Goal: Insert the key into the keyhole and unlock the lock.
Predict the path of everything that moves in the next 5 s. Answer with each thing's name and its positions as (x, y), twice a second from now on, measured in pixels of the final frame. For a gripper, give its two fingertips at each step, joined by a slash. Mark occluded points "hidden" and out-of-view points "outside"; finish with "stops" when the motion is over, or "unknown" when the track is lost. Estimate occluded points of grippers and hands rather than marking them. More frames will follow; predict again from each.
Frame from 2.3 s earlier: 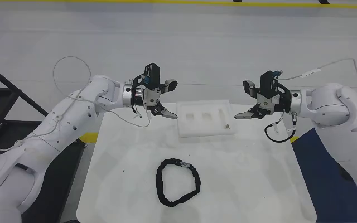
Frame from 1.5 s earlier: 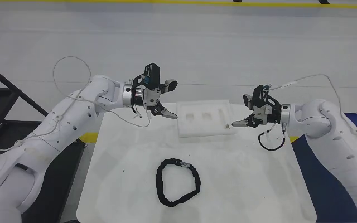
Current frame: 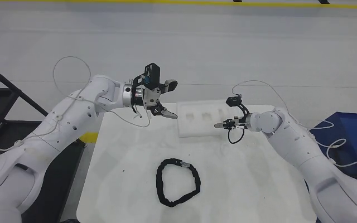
robot's right gripper: (214, 126)/(232, 122) (213, 127)/(232, 121) (213, 130)/(234, 123) (221, 128)/(230, 125) (222, 128)/(229, 125) (225, 127)/(227, 127) (225, 125)/(226, 125) (224, 120)/(225, 120) (219, 124)/(219, 123) (227, 129)/(227, 129) (236, 120)/(236, 120)

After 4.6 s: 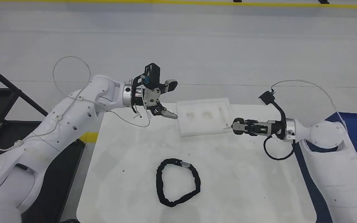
small metal key: (231, 128) (234, 123) (235, 120) (235, 120) (235, 120) (235, 120) (235, 120) (235, 120) (235, 120) (233, 127) (233, 135)
black chain lock: (177, 182) (177, 182) (177, 182) (177, 182) (177, 182) (177, 182) (177, 182) (177, 182) (177, 182) (182, 179) (189, 174)
robot's left gripper: (176, 82)/(177, 118) (176, 82)/(177, 118) (179, 102)/(178, 136) (181, 133)/(176, 165) (183, 145)/(177, 175) (183, 145)/(177, 175) (186, 147)/(180, 177) (186, 150)/(178, 179) (186, 163)/(185, 165) (194, 161)/(193, 162) (204, 158)/(203, 160)
robot's right gripper: (231, 126)/(231, 126) (236, 120)/(236, 120) (236, 120)/(236, 120) (236, 120)/(236, 120) (236, 120)/(236, 120) (236, 120)/(236, 120) (236, 120)/(236, 120) (236, 120)/(236, 120) (236, 120)/(236, 120) (236, 120)/(236, 120) (232, 134)/(232, 134)

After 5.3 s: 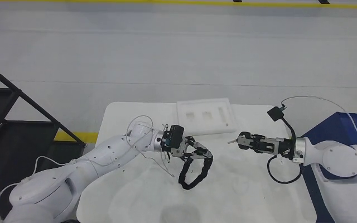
black chain lock: (195, 168) (201, 162) (207, 155) (213, 152) (217, 152) stops
robot's left gripper: (208, 153)/(208, 154) (214, 145)/(214, 146) (216, 141)/(216, 143) (226, 139)/(226, 141) (230, 139)/(230, 141) stops

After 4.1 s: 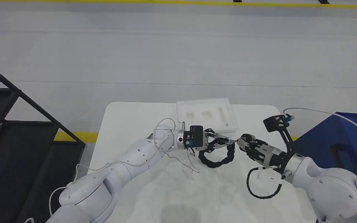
small metal key: (237, 141) (236, 141) (235, 141) (235, 140) (234, 140) (233, 139) (232, 139) (232, 139) (231, 141) (231, 145) (230, 146)
robot's left gripper: (230, 140)/(230, 141) (231, 140)/(231, 142) (231, 140)/(231, 141) (232, 140)/(232, 141) (226, 135)/(226, 137) (221, 141)/(221, 142) (221, 139)/(221, 140) (222, 139)/(222, 140) (224, 140)/(224, 141) (223, 144)/(222, 145) (222, 145)/(222, 146)
robot's right gripper: (236, 140)/(237, 140) (237, 140)/(237, 139) (236, 140)/(236, 140) (234, 140)/(234, 139) (227, 142)/(247, 130) (227, 165)/(248, 132) (226, 169)/(246, 134) (219, 173)/(236, 136) (217, 174)/(233, 137) (230, 164)/(241, 127) (229, 150)/(232, 140)

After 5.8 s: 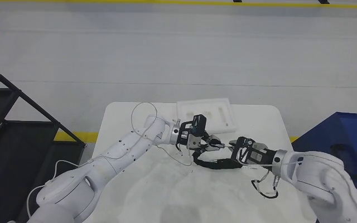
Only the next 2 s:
small metal key: (230, 147) (224, 147) (214, 153) stops
black chain lock: (216, 157) (213, 158) (210, 161) stops
robot's left gripper: (221, 145)/(221, 146) (213, 145)/(213, 146) (204, 151)/(205, 155) (198, 119)/(199, 148) (186, 95)/(186, 127)
robot's right gripper: (228, 147)/(228, 146) (224, 154)/(231, 139) (227, 164)/(242, 131) (223, 158)/(233, 125) (228, 136)/(233, 100)

